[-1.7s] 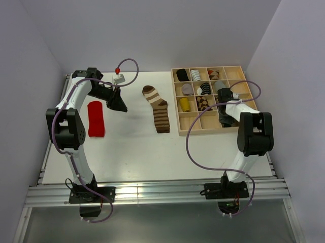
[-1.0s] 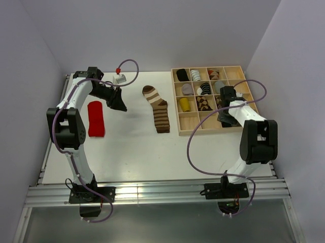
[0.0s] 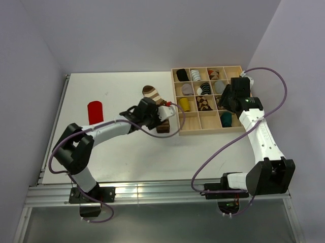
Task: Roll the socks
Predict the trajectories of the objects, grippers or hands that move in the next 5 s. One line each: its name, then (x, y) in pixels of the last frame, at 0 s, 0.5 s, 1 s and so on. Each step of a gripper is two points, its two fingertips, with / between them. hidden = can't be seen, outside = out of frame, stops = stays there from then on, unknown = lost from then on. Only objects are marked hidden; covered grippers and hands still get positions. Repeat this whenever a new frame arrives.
brown striped sock: (158, 109) (158, 107) (158, 106) (157, 108) (155, 117) (149, 129) (147, 132) (147, 132) (147, 132) (146, 131) (146, 129)
robot's left gripper: (155, 116)/(158, 123) (163, 125)/(166, 133) (162, 123)/(164, 132) (160, 125)/(161, 130) (155, 137)/(155, 137) (145, 153)/(145, 153) (144, 156)/(144, 156) (144, 157)/(144, 158) (144, 157)/(144, 157) (144, 157)/(144, 157) (143, 153)/(143, 154)
robot's right gripper: (222, 103)/(231, 108) (218, 105)/(228, 109) (218, 105)/(228, 109) (215, 109)/(223, 112) (207, 111)/(214, 112) (182, 124)/(188, 122) (160, 151)/(166, 146) (146, 160)/(152, 154) (143, 160)/(148, 154) (145, 156)/(147, 154) (145, 152)/(145, 152)

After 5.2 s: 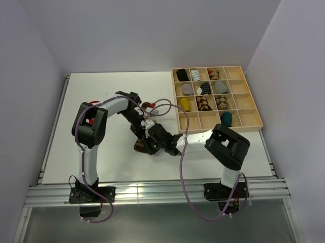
brown striped sock: (145, 127) (144, 126) (145, 125) (145, 124) (146, 124) (146, 124) (146, 124) (146, 125) (143, 127) (140, 133) (137, 139)
robot's left gripper: (144, 140)/(145, 141) (125, 114)/(129, 115) (130, 127)/(134, 135) (139, 138)/(141, 148) (142, 146)/(142, 156) (144, 141)/(144, 149) (144, 141)/(144, 145) (144, 147)/(144, 148) (141, 149)/(141, 150) (136, 157)/(136, 157) (134, 160)/(134, 160)
robot's right gripper: (144, 149)/(144, 149) (144, 148)/(144, 148) (146, 147)/(146, 147) (148, 147)/(148, 147) (149, 146)/(149, 146) (149, 146)/(149, 146) (150, 145)/(150, 145) (150, 144)/(152, 145) (158, 134)/(163, 134) (162, 135)/(167, 133) (137, 160)/(142, 153)

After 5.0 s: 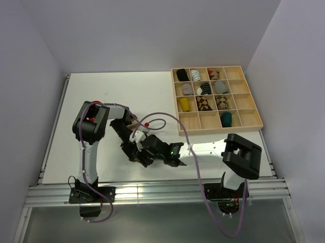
brown striped sock: (137, 139) (137, 138) (138, 136) (139, 134) (139, 132) (139, 130) (140, 130) (140, 130) (141, 128) (143, 129) (142, 136)
robot's left gripper: (134, 160)/(134, 160) (133, 160)/(133, 160) (133, 159)/(133, 160) (132, 139)/(132, 140) (118, 126)/(121, 129) (129, 139)/(132, 148) (136, 143)/(138, 153) (139, 146)/(139, 148) (140, 146)/(140, 146) (140, 147)/(140, 147) (141, 151)/(141, 151)
robot's right gripper: (137, 160)/(142, 153) (136, 163)/(140, 156) (137, 158)/(137, 158) (139, 156)/(139, 156) (136, 152)/(136, 152) (140, 150)/(140, 150) (141, 149)/(141, 149) (141, 149)/(141, 149) (144, 145)/(148, 145) (162, 138)/(168, 137) (152, 151)/(158, 146)

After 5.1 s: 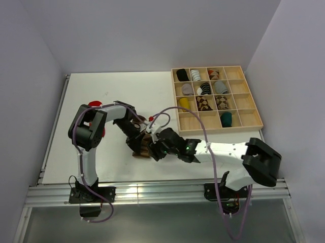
robot's left gripper: (140, 155)/(140, 155) (138, 158)/(138, 158) (138, 156)/(138, 156) (136, 143)/(137, 144) (129, 132)/(131, 135) (133, 142)/(135, 150) (139, 146)/(140, 155) (141, 147)/(141, 150) (144, 151)/(144, 151) stops
robot's right gripper: (148, 154)/(154, 147) (139, 160)/(144, 153) (141, 159)/(142, 158) (140, 151)/(140, 151) (143, 153)/(143, 153) (143, 152)/(144, 152) (144, 152)/(144, 152) (145, 150)/(145, 150) (148, 144)/(153, 144) (169, 129)/(176, 129) (163, 145)/(170, 140)

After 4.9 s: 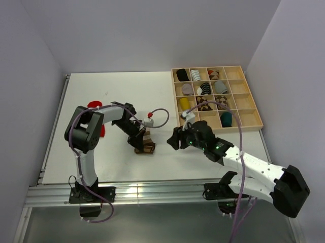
brown striped sock: (145, 141) (142, 149) (141, 149) (139, 147) (137, 143) (134, 140) (134, 141) stops
robot's left gripper: (143, 151)/(143, 151) (140, 159)/(140, 159) (140, 159)/(140, 159) (140, 154)/(140, 155) (139, 140)/(140, 141) (131, 132)/(133, 134) (131, 129)/(133, 130) (134, 130)/(135, 131) (138, 127)/(139, 128) (142, 123)/(143, 124) (139, 115)/(142, 116)
robot's right gripper: (167, 141)/(174, 137) (144, 156)/(150, 148) (141, 164)/(145, 157) (143, 158)/(143, 158) (141, 152)/(141, 152) (137, 148)/(137, 148) (140, 152)/(141, 152) stops

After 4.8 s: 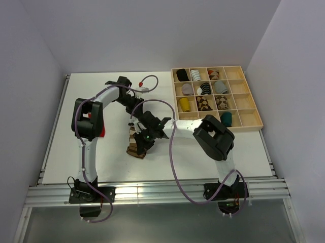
brown striped sock: (135, 143) (135, 143) (135, 143) (135, 143) (136, 143) (139, 142) (141, 141) (142, 141) (142, 141) (144, 142) (147, 143)
robot's left gripper: (141, 118)/(143, 119) (129, 92)/(132, 93) (122, 118)/(126, 125) (131, 142)/(133, 154) (138, 146)/(139, 159) (140, 150)/(141, 153) (143, 151)/(143, 151) (142, 152)/(142, 152) (142, 152)/(142, 152) (142, 153)/(142, 153) (147, 153)/(147, 153)
robot's right gripper: (139, 154)/(140, 154) (139, 154)/(140, 154) (140, 153)/(140, 153) (141, 154)/(142, 154) (141, 154)/(142, 154) (143, 153)/(144, 153) (150, 149)/(153, 148) (149, 132)/(153, 132) (138, 139)/(141, 138) (145, 140)/(148, 140) (147, 139)/(151, 139)

